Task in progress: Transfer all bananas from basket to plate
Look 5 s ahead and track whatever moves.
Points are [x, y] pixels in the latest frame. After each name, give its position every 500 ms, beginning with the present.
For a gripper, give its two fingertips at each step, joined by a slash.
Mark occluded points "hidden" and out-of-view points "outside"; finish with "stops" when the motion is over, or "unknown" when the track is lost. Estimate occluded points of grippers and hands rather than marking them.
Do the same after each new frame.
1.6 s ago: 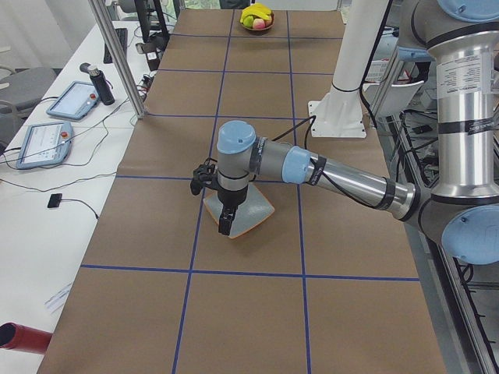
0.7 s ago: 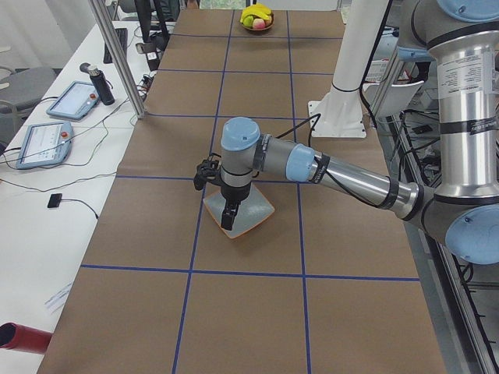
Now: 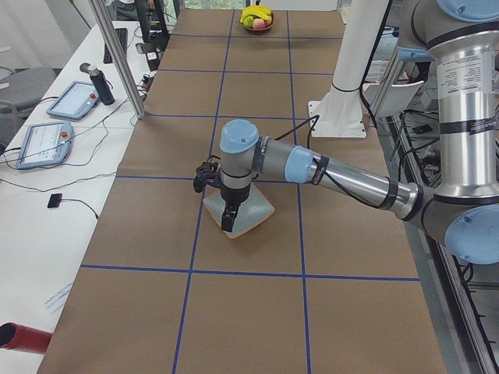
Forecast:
yellow banana: [254, 12] [254, 12] [254, 12] [254, 12] [254, 12] [254, 12] [254, 13] [253, 13] [253, 13] [249, 10] [244, 10]
robot's left gripper: [228, 230]/[237, 206] [228, 230]/[236, 206] [228, 229]/[236, 206] [228, 230]/[236, 207] [228, 231]/[236, 207] [227, 230]/[235, 206] [226, 229]/[235, 205] [226, 228]/[234, 205] [227, 229]/[234, 205] [227, 229]/[234, 205] [218, 209]/[225, 184]
robot's right gripper: [259, 3]/outside [261, 3]/outside [263, 5]/outside [263, 7]/outside [259, 12]/[261, 3] [257, 14]/[259, 4] [258, 14]/[259, 5] [258, 13]/[259, 7] [258, 12]/[258, 8] [255, 8]/[255, 3] [251, 7]/[252, 3]

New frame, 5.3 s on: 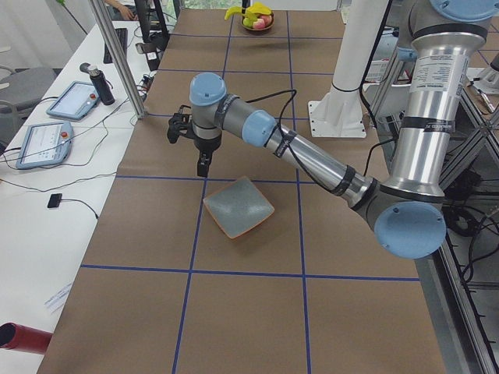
yellow banana: [240, 12] [233, 32] [231, 52] [229, 71] [228, 72] [228, 74] [228, 75] [230, 75] [233, 75] stops
robot's left gripper: [205, 176]/[211, 153] [209, 125]/[213, 106] [216, 106]/[221, 88] [230, 99]/[235, 81] [237, 94]/[242, 76] [240, 93]/[245, 74] [244, 91]/[249, 72] [244, 91]/[250, 73] [246, 91]/[252, 73] [250, 90]/[256, 73] [252, 88]/[258, 74]
robot's right gripper: [245, 11]/[246, 8] [233, 31]/[235, 28] [235, 57]/[236, 55] [237, 71]/[239, 69] [238, 79]/[240, 78] [236, 78]/[237, 78] [235, 75]/[236, 76] [238, 74]/[238, 77] [241, 73]/[240, 77] stops

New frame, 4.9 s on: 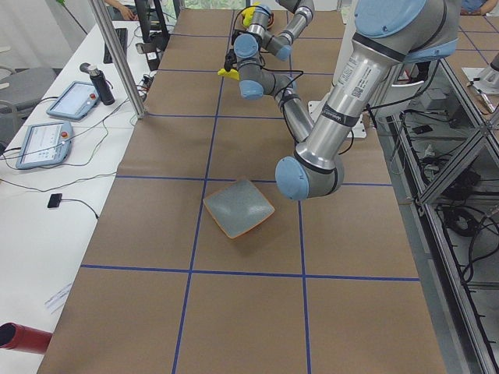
yellow banana: [236, 75] [237, 76] [238, 77] [239, 78] [238, 116] [236, 154] [233, 177] [230, 199] [230, 204] [234, 204] [237, 204]
robot's left gripper: [252, 89]/[258, 74] [254, 86]/[257, 77] [254, 86]/[257, 78] [255, 89]/[257, 82] [253, 123]/[254, 114] [249, 164]/[248, 156] [246, 196]/[246, 189] [243, 208]/[243, 201] [244, 211]/[243, 204] [243, 211]/[243, 197] [246, 193]/[246, 175]
robot's right gripper: [243, 75]/[242, 79] [245, 74]/[244, 78] [247, 71]/[245, 78] [247, 63]/[244, 74] [241, 60]/[241, 68] [237, 60]/[237, 66] stops

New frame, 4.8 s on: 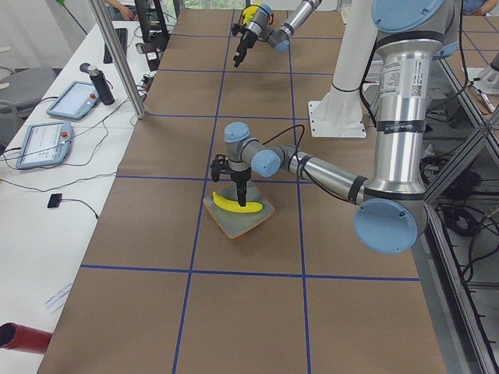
robot's left gripper: [243, 205]/[244, 188] [246, 178]/[247, 161] [244, 169]/[245, 152] [243, 165]/[244, 147] [244, 160]/[244, 143] stops
robot's right gripper: [235, 60]/[236, 66] [236, 52]/[237, 56] [236, 29]/[238, 30] [246, 7]/[247, 5] [262, 5]/outside [263, 8]/outside [263, 8]/outside [267, 10]/outside [266, 13]/[267, 3] [267, 14]/[268, 6] [265, 13]/[265, 8]

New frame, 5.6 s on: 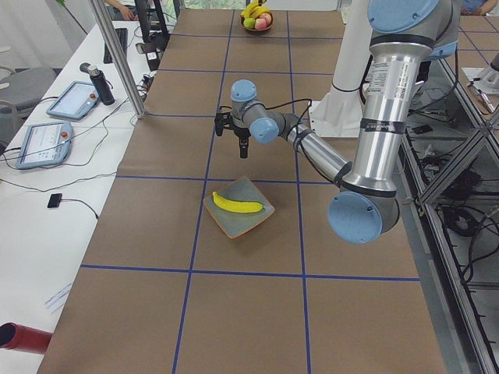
yellow banana: [251, 8] [247, 5] [241, 3] [229, 1] [224, 17] [218, 34] [219, 48] [221, 55] hidden hidden [239, 72]
robot's left gripper: [244, 157]/[244, 139] [244, 157]/[244, 139] [243, 155]/[243, 137] [241, 152]/[242, 134] [233, 138]/[233, 121] [227, 120]/[225, 103] [226, 118]/[223, 101] [227, 113]/[223, 95] [230, 102]/[223, 84] [230, 93]/[223, 75] [229, 87]/[220, 69]
robot's right gripper: [262, 3]/outside outside outside outside [232, 1]/outside [225, 28]/[228, 29] [230, 47]/[233, 48] [230, 53]/[234, 55] [232, 63]/[236, 66] [238, 62]/[243, 67] [246, 64]/[251, 69]

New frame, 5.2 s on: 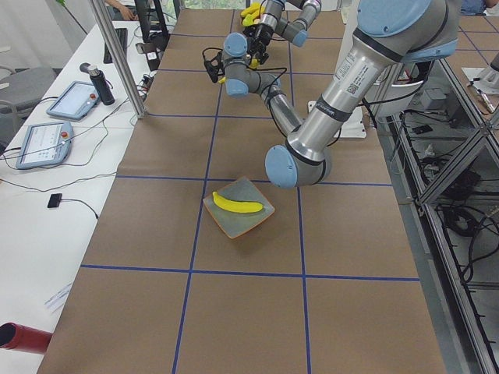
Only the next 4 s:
yellow banana: [239, 72] [241, 72] [243, 72] [243, 72] [236, 96] [229, 120] [226, 152] [227, 181] [232, 197]
robot's left gripper: [231, 85]/[222, 67] [239, 86]/[230, 69] [238, 82]/[233, 72] [237, 81]/[234, 73] [238, 88]/[234, 81] [231, 115]/[229, 107] [225, 160]/[226, 152] [226, 193]/[228, 185] [231, 213]/[233, 204]
robot's right gripper: [247, 65]/[252, 70] [246, 66]/[252, 71] [247, 66]/[253, 72] [248, 61]/[255, 69] [251, 47]/[261, 60] [246, 46]/[255, 55] [240, 53]/[248, 58] [238, 57]/[246, 61] [238, 58]/[245, 62]

